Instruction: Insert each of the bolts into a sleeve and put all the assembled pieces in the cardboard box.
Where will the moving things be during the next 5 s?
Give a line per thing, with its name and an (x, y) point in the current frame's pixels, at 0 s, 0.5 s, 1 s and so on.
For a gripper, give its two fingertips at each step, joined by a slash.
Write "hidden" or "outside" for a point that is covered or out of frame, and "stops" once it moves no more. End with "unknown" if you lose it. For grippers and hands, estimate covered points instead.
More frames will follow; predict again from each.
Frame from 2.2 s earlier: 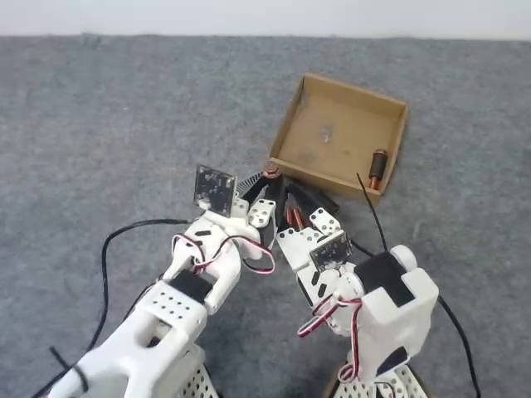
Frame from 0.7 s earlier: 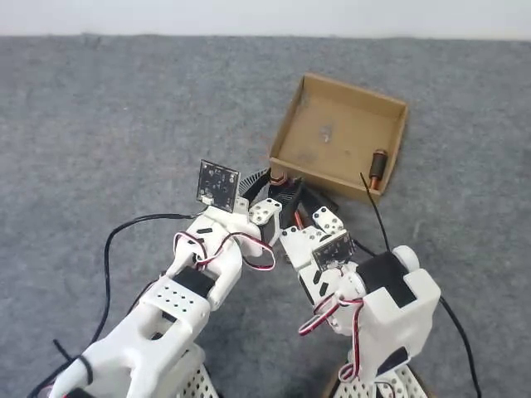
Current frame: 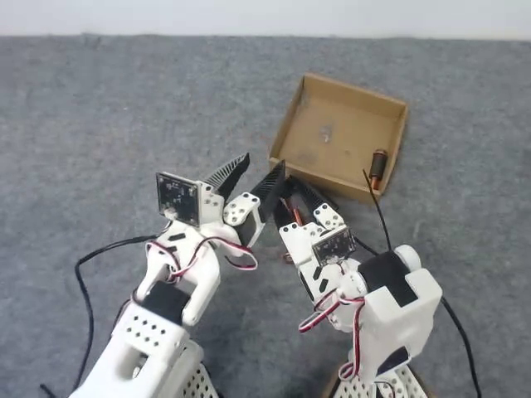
copper bolt: (286, 190) (289, 184) (291, 184) (301, 168) (335, 126) (338, 98) (351, 114) (365, 131) (370, 159) (370, 161) (365, 164)
black sleeve: (285, 188) (288, 184) (290, 183) (300, 167) (335, 124) (338, 95) hidden hidden hidden hidden hidden
left gripper: (248, 153)/(284, 161) (195, 154)/(202, 157) (155, 202)/(162, 201) (131, 226)/(138, 224) stops
right gripper: (276, 187)/(292, 180) (278, 184)/(296, 177) (280, 183)/(298, 177) (290, 167)/(309, 160) (325, 123)/(345, 119) (328, 93)/(347, 89) (344, 109)/(362, 105) (361, 124)/(377, 122) (364, 147)/(381, 146) (365, 148)/(383, 148) (358, 149)/(379, 148)

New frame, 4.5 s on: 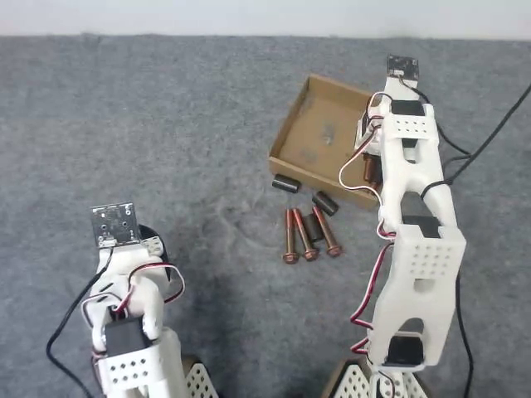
copper bolt: (370, 161) (365, 164) (359, 168) (356, 170) hidden (356, 170) stops
right gripper: (365, 148)/(383, 148) (358, 149)/(379, 148) (351, 151)/(374, 148) (339, 166)/(361, 159) (318, 210)/(335, 197) (302, 247)/(314, 229) (297, 240)/(305, 219) (290, 222)/(296, 201) (286, 206)/(291, 185) (285, 191)/(290, 171) (286, 188)/(291, 168)

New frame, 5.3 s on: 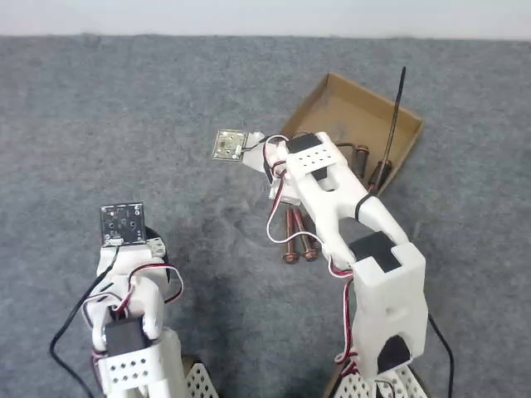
left gripper: (137, 228)/(144, 227) (137, 228)/(144, 227) (137, 228)/(144, 227) (137, 228)/(144, 227) (137, 228)/(144, 227) (137, 228)/(144, 227) (131, 214)/(138, 213) (125, 200)/(132, 198) (130, 191)/(138, 189) (178, 201)/(190, 201) (226, 212)/(242, 213)
right gripper: (287, 188)/(292, 168) (294, 187)/(297, 172) (308, 181)/(315, 168) (322, 176)/(332, 165) (349, 195)/(363, 188) (380, 221)/(396, 217) (395, 235)/(411, 233) (409, 249)/(425, 249) (421, 260)/(437, 262) stops

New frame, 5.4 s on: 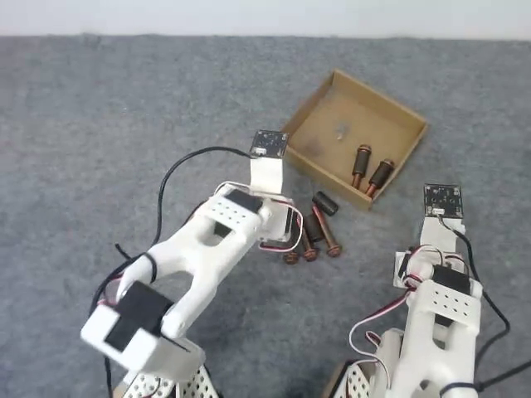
copper bolt: (290, 236) (290, 236) (290, 236) (285, 236) (264, 236) (262, 239) hidden (261, 240) (261, 239) (254, 225) (256, 219)
left gripper: (264, 220)/(284, 222) (280, 227)/(300, 231) (275, 230)/(294, 233) (279, 231)/(290, 233) (263, 229)/(272, 238) (260, 233)/(268, 244) (254, 235)/(267, 245) (249, 245)/(266, 253) (248, 245)/(266, 250) (230, 224)/(246, 223) (233, 220)/(252, 218)

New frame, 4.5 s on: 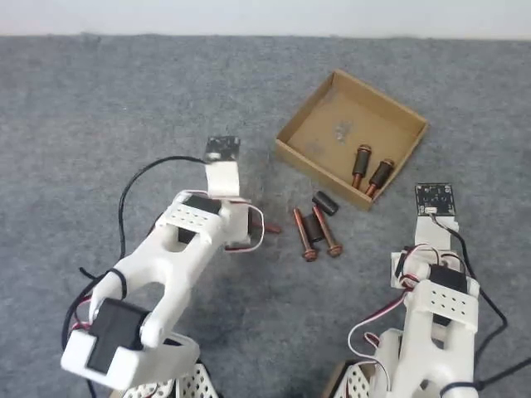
copper bolt: (254, 225) (256, 219) (256, 216) (260, 212) (262, 201) (271, 194) (271, 194) (269, 195) (268, 195) (267, 194) (259, 196)
left gripper: (230, 224)/(246, 223) (233, 220)/(252, 218) (236, 218)/(253, 210) (243, 212)/(257, 203) (253, 200)/(264, 192) (264, 186)/(275, 180) (265, 182)/(290, 172) (262, 186)/(279, 179) (260, 187)/(274, 182) (259, 187)/(272, 182) (252, 187)/(264, 184)

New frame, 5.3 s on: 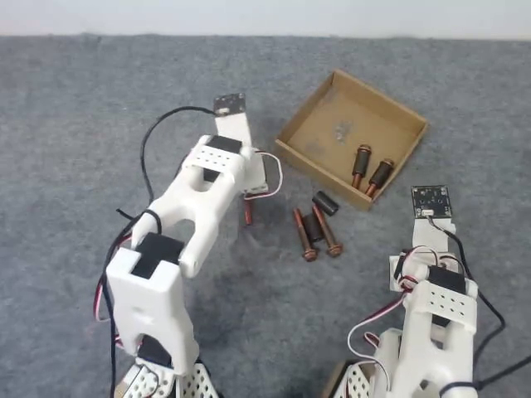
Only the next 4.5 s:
black sleeve: hidden hidden hidden (338, 162) (312, 154) (287, 147) (273, 156) (275, 189) (280, 206) (277, 209)
copper bolt: (248, 198) (229, 207) (211, 209) (211, 209) (211, 209) (211, 209) (211, 209) (211, 209) (211, 208) (202, 171)
left gripper: (242, 187)/(254, 186) (224, 193)/(236, 194) (205, 197)/(217, 197) (205, 197)/(217, 197) (205, 197)/(217, 197) (205, 197)/(217, 197) (205, 197)/(217, 197) (205, 197)/(217, 197) (205, 196)/(217, 196) (195, 160)/(208, 158)
right gripper: (416, 261)/(432, 261) (407, 252)/(424, 251) (363, 208)/(379, 205) (329, 167)/(347, 162) (304, 159)/(321, 153) (278, 151)/(296, 145) (264, 159)/(282, 153) (265, 192)/(284, 186) (271, 210)/(290, 204) (267, 212)/(286, 206)

